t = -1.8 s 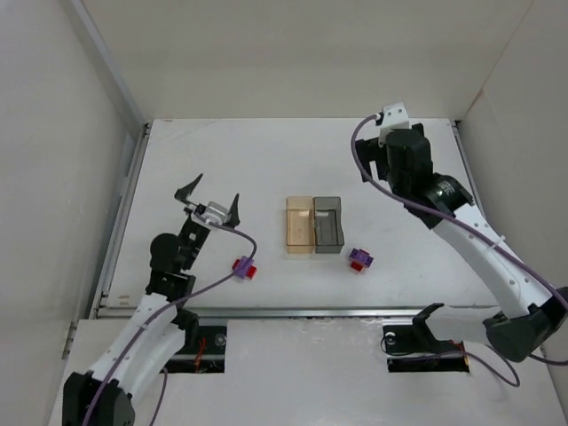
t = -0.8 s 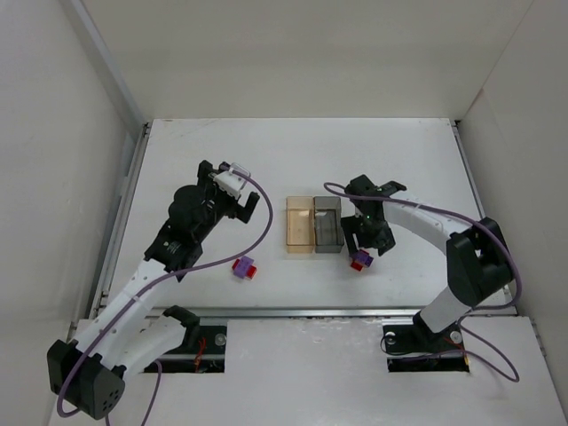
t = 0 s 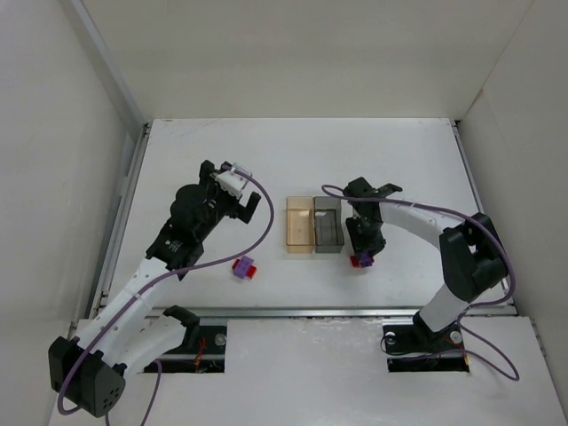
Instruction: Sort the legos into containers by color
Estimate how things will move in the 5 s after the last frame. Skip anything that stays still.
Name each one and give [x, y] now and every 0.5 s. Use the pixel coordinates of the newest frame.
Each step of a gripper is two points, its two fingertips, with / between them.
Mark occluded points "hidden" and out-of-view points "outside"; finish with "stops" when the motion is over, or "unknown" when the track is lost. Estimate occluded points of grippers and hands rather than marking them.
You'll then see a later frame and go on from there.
dark purple lego brick: [365, 257] [333, 233] [307, 214] hidden hidden hidden [335, 205] [337, 217] [332, 225] stops
red lego brick: [360, 261] [328, 232] hidden hidden hidden hidden hidden hidden hidden hidden [303, 231]
robot's left gripper: [227, 172]/[257, 193] [273, 183]/[287, 217] [302, 199]/[304, 222] [300, 192]/[303, 223] [296, 203]/[297, 214] [295, 202]/[297, 212] [277, 211]/[280, 220] [279, 212]/[282, 222] [289, 206]/[292, 215] [301, 209]/[306, 224] [277, 193]/[288, 217]
robot's right gripper: [358, 259]/[368, 257] [329, 207]/[339, 207] [296, 210]/[305, 210] [296, 209]/[305, 209] [294, 207]/[303, 207] [300, 204]/[308, 204] [326, 194]/[335, 195] [332, 214]/[342, 215] [323, 208]/[340, 208] [326, 207]/[343, 207] [329, 200]/[346, 198]

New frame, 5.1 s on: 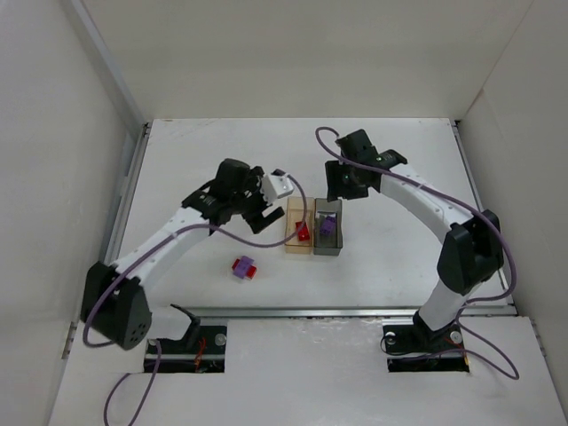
light purple lego brick: [243, 267] [242, 267] [238, 265] [243, 249] [267, 205] [281, 187] [288, 184] [286, 183] [280, 181] [280, 182] [295, 193]
red lego brick: [244, 269] [244, 269] [241, 268] [246, 251] [270, 207] [285, 189] [291, 186] [295, 187] [303, 194] [304, 210] [298, 215]
robot's left gripper: [261, 195]/[273, 221] [246, 248]/[252, 268] [247, 257]/[249, 264] [248, 253]/[251, 261] [270, 191]/[275, 198] [286, 171]/[292, 177] [289, 170]/[295, 177] [288, 170]/[294, 177] [279, 164]/[286, 170] [277, 168]/[284, 174] [305, 180]/[311, 186]
robot's right gripper: [328, 199]/[346, 198] [324, 208]/[341, 206] [325, 207]/[343, 205] [327, 206]/[345, 204] [312, 188]/[329, 181] [293, 190]/[305, 181] [289, 193]/[296, 187] [288, 191]/[293, 188] [307, 207]/[312, 206] [300, 216]/[311, 215] [347, 173]/[363, 176]

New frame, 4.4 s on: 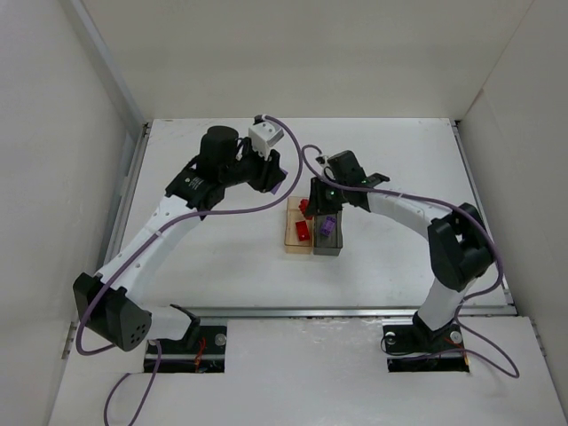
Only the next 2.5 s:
light purple lego brick: [278, 182] [286, 182] [325, 229] [325, 233] [325, 237] [325, 238]
robot's left gripper: [278, 168]/[285, 174] [286, 169]/[293, 175] [329, 213]/[334, 221] [320, 187]/[337, 205] [170, 171]/[200, 166] [161, 187]/[191, 181]
robot's right gripper: [305, 214]/[311, 214] [316, 192]/[331, 193] [368, 190]/[387, 195] [376, 187]/[404, 195] [410, 160]/[438, 173] [416, 146]/[445, 160]

